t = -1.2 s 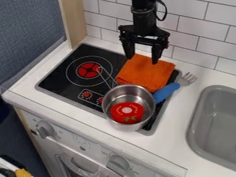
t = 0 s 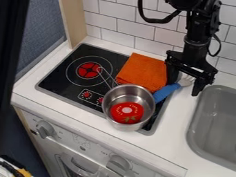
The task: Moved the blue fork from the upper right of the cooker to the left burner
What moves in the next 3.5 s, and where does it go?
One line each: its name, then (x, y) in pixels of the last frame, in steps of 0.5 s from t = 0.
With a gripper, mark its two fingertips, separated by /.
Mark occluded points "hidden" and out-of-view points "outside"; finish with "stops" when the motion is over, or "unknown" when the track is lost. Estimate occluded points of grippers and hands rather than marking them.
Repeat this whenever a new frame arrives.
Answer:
fork with blue handle: (173, 88) (173, 89) (173, 89) (168, 79) (164, 69) (140, 63) (103, 59) (74, 57)
black robot gripper: (170, 85)/(194, 96) (169, 86)/(192, 97) (171, 86)/(181, 91) (167, 75)/(178, 79) (164, 64)/(174, 68) (140, 58)/(150, 61) (103, 55)/(113, 58) (73, 53)/(83, 56)

